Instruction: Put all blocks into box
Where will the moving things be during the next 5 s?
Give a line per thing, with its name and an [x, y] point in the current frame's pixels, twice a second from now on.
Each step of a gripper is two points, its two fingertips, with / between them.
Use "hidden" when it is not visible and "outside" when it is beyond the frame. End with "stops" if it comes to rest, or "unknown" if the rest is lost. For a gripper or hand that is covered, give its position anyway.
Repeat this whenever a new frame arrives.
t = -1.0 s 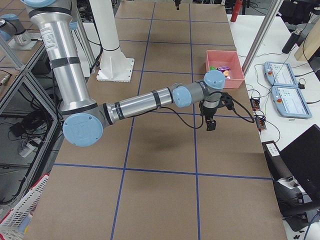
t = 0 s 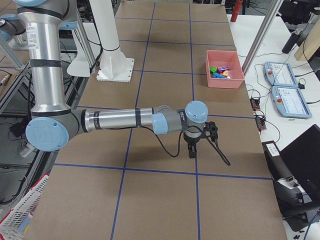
robot's right gripper: [189, 139]/[191, 155] [184, 142]/[184, 159] [179, 147]/[178, 164] [175, 148]/[173, 166] [171, 149]/[169, 167] stops

